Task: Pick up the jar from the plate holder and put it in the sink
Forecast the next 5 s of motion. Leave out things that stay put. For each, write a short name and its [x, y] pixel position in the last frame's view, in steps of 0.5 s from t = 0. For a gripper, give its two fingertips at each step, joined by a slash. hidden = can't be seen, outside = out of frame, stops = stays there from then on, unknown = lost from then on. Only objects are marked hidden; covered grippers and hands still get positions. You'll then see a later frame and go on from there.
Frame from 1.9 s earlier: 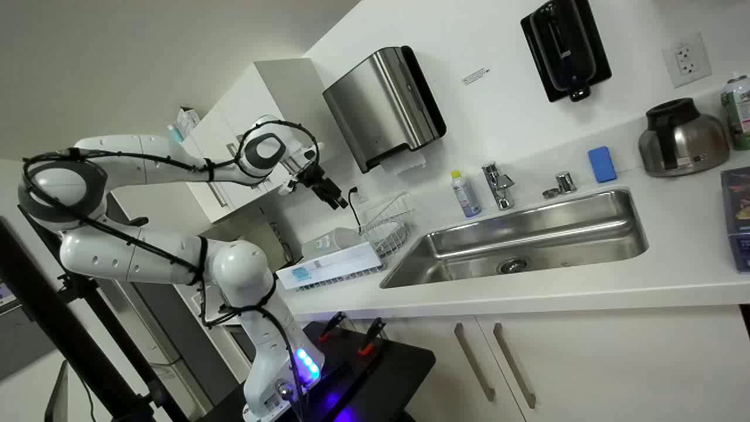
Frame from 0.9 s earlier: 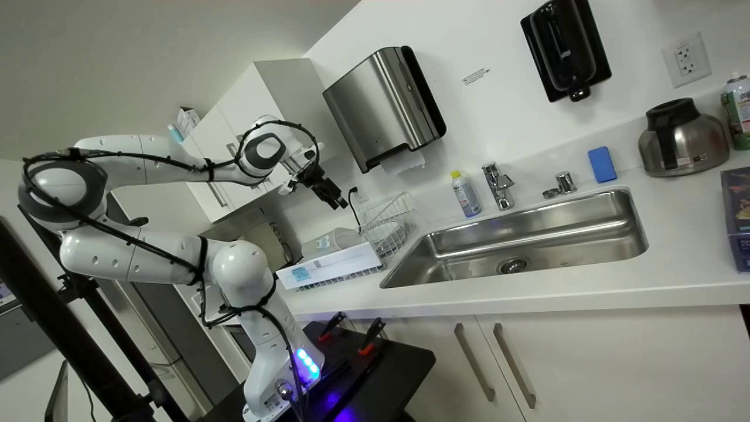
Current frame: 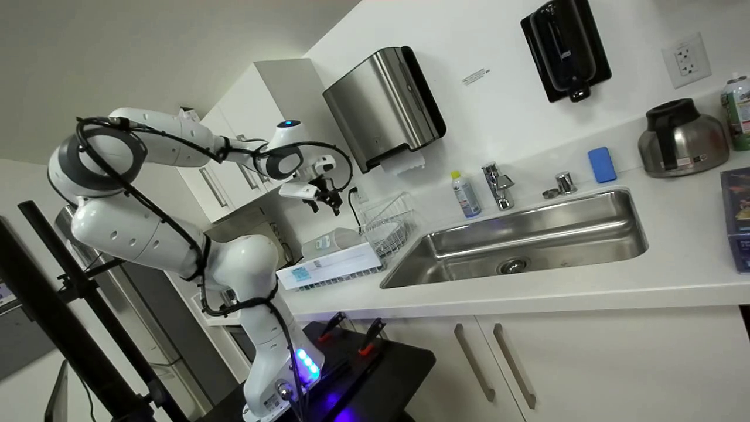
translucent plastic jar: [332, 246] [332, 246] [332, 246] [332, 246] [332, 246] [332, 246] [333, 245] [329, 237] [323, 221] [326, 203] [344, 190]
gripper: [338, 214]/[318, 211] [338, 215]/[318, 212] [339, 221]/[318, 217] [346, 226]/[326, 219] [345, 231]/[327, 222] [340, 237]/[323, 227] [334, 237]/[328, 232] [323, 229]/[322, 228] [311, 213]/[309, 213] [311, 200]/[309, 199] [327, 186]/[325, 185]

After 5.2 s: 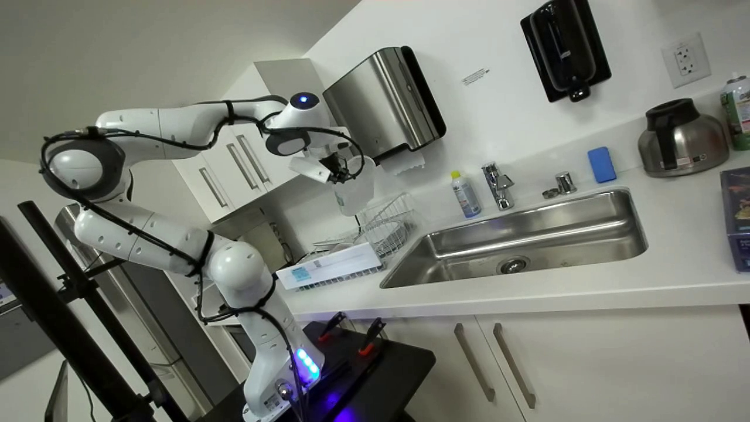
translucent plastic jar: [354, 185] [382, 196] [407, 206] [411, 216] [422, 224] [430, 229] [439, 248] [445, 259] [451, 259] [451, 266] [452, 267]
gripper: [338, 183]/[336, 182] [366, 193]/[365, 192] [389, 207]/[388, 207] [390, 215]/[389, 214] [404, 220]/[402, 219] [413, 221]/[412, 220] [426, 239]/[424, 238] [434, 250]/[433, 248] [441, 258]/[435, 254] [458, 267]/[441, 258] [453, 247]/[433, 240]

